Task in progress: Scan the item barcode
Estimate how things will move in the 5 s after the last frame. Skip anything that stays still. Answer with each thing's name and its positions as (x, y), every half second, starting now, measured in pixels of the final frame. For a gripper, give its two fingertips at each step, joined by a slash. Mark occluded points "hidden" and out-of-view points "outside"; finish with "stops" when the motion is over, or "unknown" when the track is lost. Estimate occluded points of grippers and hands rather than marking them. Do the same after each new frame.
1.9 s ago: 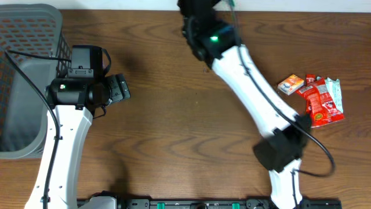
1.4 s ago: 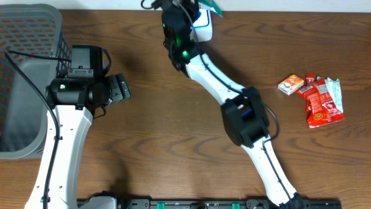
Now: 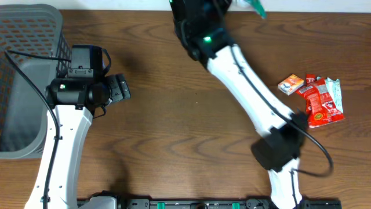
green and white 3M packet: (241, 2) (273, 55) (279, 73) (284, 88) stops
robot's right gripper: outside (272, 65)/(272, 65) (270, 94)/(270, 94) (277, 100)/(299, 98) (276, 85)/(305, 82) (275, 85)/(304, 82) (275, 84)/(304, 81) (302, 65)/(343, 64) (309, 107)/(360, 103) (291, 117)/(335, 114) (273, 113)/(309, 109)

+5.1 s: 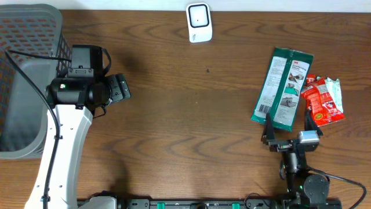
robot's left gripper: (94, 97)/(122, 89) (94, 97)/(122, 89) (94, 97)/(122, 89) (90, 96)/(119, 88) (48, 134)/(86, 124) (50, 147)/(83, 138) (71, 110)/(98, 109) (94, 117)/(118, 112) (97, 120)/(124, 117) stops
robot's right gripper: (269, 114)/(303, 111) (263, 120)/(294, 117) stops

